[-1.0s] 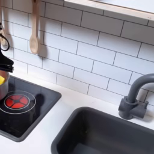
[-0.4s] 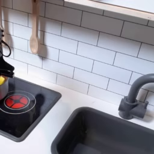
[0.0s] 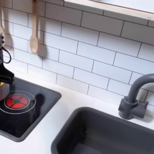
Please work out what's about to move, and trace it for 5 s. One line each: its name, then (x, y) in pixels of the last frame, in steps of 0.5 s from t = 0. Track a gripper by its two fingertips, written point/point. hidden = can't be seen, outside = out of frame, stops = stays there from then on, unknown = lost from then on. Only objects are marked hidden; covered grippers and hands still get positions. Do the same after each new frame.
steel pot: (1, 84) (4, 89) (6, 92) (8, 96) (11, 99) (14, 104) (16, 109) (18, 112) stops
orange toy carrot: hidden hidden hidden hidden (5, 94) (7, 100) (9, 105) (11, 108) stops
yellow block: (1, 81) (6, 87) (11, 90) (16, 94) (19, 97) (23, 103) (26, 107) (28, 110) stops
green block: hidden hidden hidden hidden (5, 104) (8, 110) (11, 115) (13, 119) stops
gripper: outside (1, 91)/(1, 91) (6, 94)/(6, 94) (12, 97)/(12, 97) (15, 101)/(15, 101) (21, 107)/(21, 107) (25, 113)/(25, 113) (27, 116)/(27, 116) (19, 101)/(31, 105) (3, 84)/(25, 90) outside/(11, 83)

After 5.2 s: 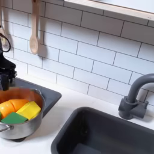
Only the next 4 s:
steel pot: (19, 113) (19, 113) (19, 113) (21, 111) (20, 103) (17, 93) (11, 91) (6, 90) (4, 90)
orange toy carrot: (12, 108) (12, 108) (12, 108) (14, 107) (13, 99) (9, 90) (5, 87) (2, 85) (0, 83)
yellow block: (29, 111) (29, 111) (29, 111) (32, 110) (30, 101) (26, 91) (19, 88) (12, 86) (8, 85)
green block: (14, 119) (14, 119) (14, 119) (18, 118) (18, 108) (16, 98) (10, 96) (5, 94) (2, 93)
gripper: outside/(6, 83) outside/(4, 92) outside/(3, 99) outside outside outside outside outside outside

